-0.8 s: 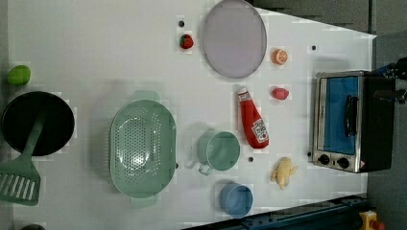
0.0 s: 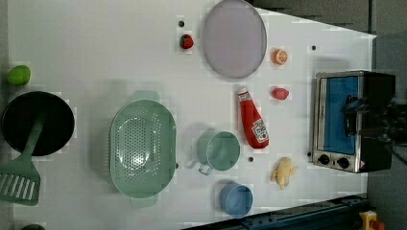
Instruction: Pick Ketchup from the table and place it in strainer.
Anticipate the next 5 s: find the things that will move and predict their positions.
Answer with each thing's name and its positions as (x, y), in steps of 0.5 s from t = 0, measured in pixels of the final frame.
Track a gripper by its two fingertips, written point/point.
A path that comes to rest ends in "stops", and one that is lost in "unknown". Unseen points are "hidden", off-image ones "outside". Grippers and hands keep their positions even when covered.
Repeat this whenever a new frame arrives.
red ketchup bottle: (253, 120) (253, 120) (253, 120) (255, 120) (263, 121) (271, 122) (286, 120) (296, 116) (237, 132) (182, 143) (147, 151)
black two-finger gripper: (343, 109)/(358, 133) (302, 118)/(310, 129) (267, 125)/(269, 126) (254, 128)/(257, 129) (259, 131)/(263, 132) (264, 133)/(269, 134) (276, 133)/(284, 135) (286, 133)/(297, 138) (227, 151)/(235, 156) (171, 159)/(177, 162) (148, 161)/(149, 163)

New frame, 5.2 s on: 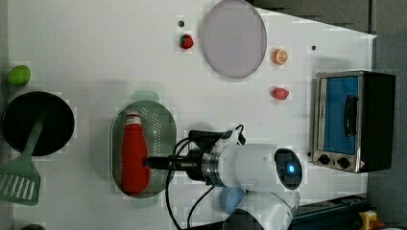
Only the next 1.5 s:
black two-finger gripper: (144, 161)/(144, 163) (224, 128)/(229, 140) (304, 94)/(315, 117) (349, 75)/(362, 104)

